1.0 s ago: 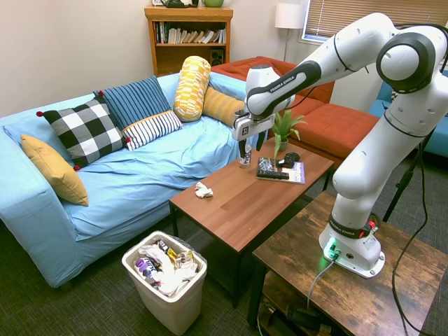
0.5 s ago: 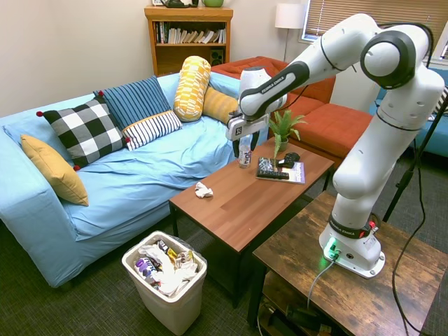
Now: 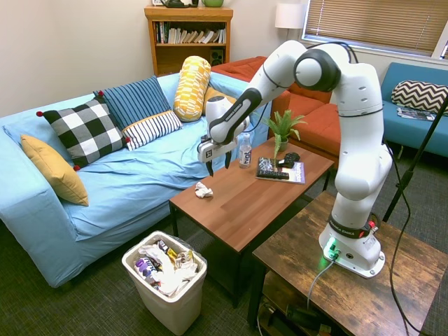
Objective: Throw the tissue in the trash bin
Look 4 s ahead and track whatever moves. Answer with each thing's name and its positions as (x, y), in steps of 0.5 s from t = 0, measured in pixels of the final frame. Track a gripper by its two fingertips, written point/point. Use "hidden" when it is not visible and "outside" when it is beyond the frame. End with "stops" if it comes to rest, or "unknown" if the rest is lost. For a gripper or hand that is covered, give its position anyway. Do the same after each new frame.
crumpled white tissue: (203, 190) (203, 190) (204, 190) (204, 190) (195, 194) (185, 198) (176, 202) (170, 230) (171, 234)
robot gripper: (211, 176)/(226, 168) (202, 190)/(216, 182) (200, 195)/(213, 186) (200, 197)/(211, 188) (191, 200)/(199, 194) (181, 203)/(186, 199) (172, 207)/(174, 204) (167, 233)/(169, 231) (167, 239)/(171, 235)

